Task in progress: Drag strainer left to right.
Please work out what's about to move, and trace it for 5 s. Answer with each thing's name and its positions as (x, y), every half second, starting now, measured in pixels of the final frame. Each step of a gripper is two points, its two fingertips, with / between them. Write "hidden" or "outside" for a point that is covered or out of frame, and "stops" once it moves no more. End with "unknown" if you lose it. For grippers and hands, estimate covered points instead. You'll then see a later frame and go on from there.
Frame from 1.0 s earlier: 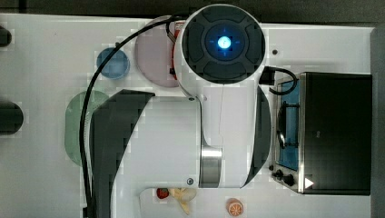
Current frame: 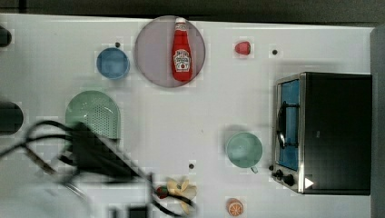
green oval strainer: (93, 128) (93, 128) (93, 128) (93, 128) (93, 128) (93, 128) (111, 129) (132, 130) (153, 131) (175, 132) (197, 135)
gripper: (143, 182)/(107, 148) (93, 170)/(67, 146) (78, 157)/(67, 129) (93, 157)/(92, 131) (101, 156)/(100, 131) (109, 149)/(110, 124) (125, 148)/(125, 124) (152, 147)/(154, 122) (172, 148)/(174, 123) (193, 146)/(195, 122) (215, 150)/(217, 125)

